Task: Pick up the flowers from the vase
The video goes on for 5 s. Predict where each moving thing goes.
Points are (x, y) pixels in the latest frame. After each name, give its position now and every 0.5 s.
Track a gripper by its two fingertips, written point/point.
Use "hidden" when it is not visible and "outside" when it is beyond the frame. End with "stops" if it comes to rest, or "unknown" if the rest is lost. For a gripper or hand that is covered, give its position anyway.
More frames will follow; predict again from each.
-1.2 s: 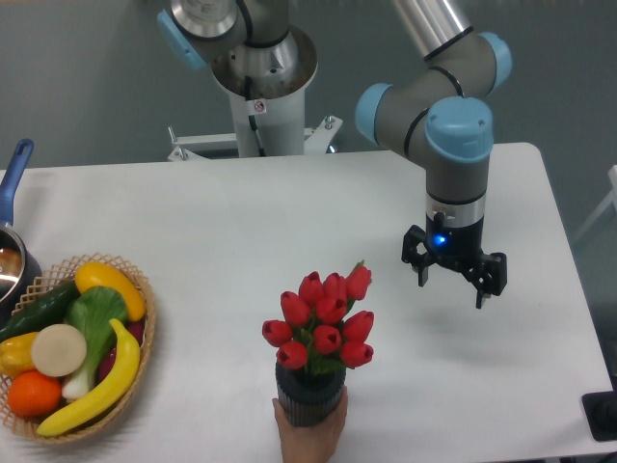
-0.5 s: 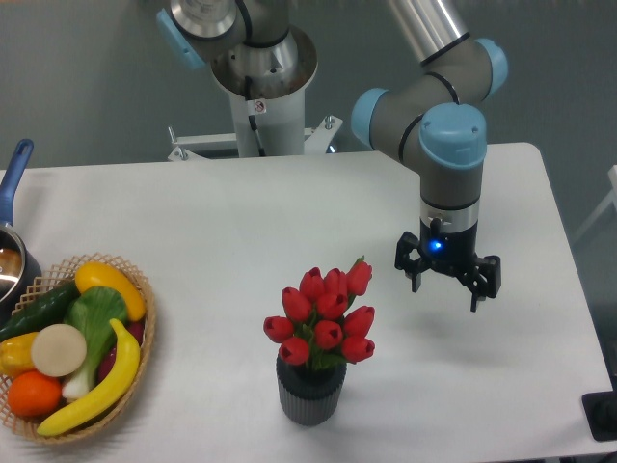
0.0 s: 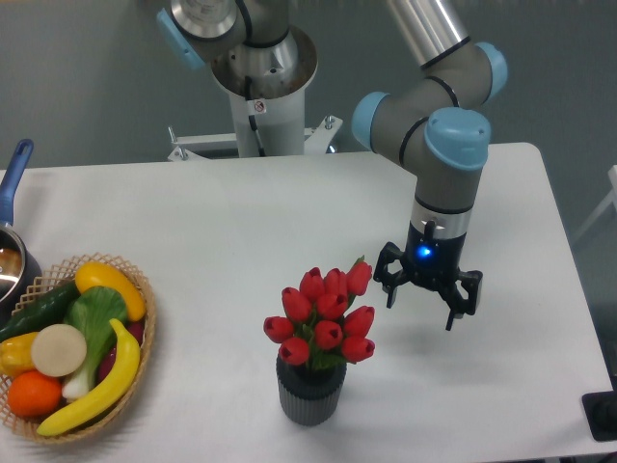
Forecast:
red tulip bouquet: (321, 323) (321, 323) (321, 323) (320, 326) (318, 331) (315, 335) (303, 336) (293, 334) (289, 333) (286, 328) (286, 297)
dark ribbed vase: (310, 386) (310, 386) (310, 386) (310, 386) (310, 386) (310, 386) (309, 385) (304, 382) (298, 376) (293, 370) (293, 370)
gripper: (446, 326)/(391, 305) (398, 343)/(346, 314) (366, 343)/(316, 308) (358, 342)/(307, 303) (353, 354)/(304, 312) (343, 352)/(295, 307) (333, 353)/(286, 307) (299, 338)/(290, 328) (301, 332)/(296, 328) (301, 323)/(297, 318) (301, 296)/(296, 291)

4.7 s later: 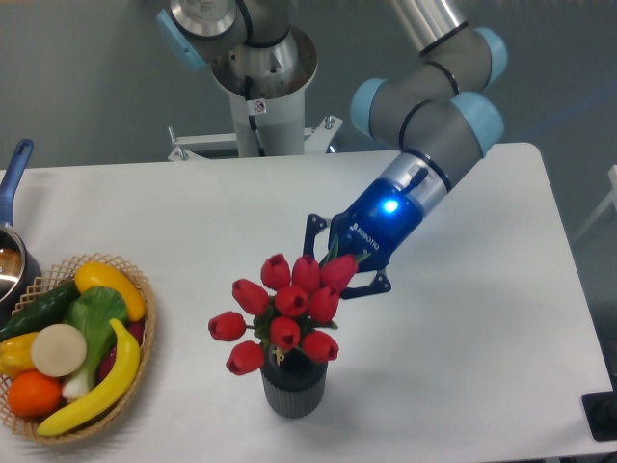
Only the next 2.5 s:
red tulip bouquet: (283, 314) (287, 284) (324, 236) (416, 243) (483, 266) (504, 290)
gripper: (300, 312)/(295, 307) (305, 284)/(299, 279) (331, 242)/(324, 236) (400, 238)/(389, 231) (480, 263)/(480, 263) (499, 282)/(496, 281)

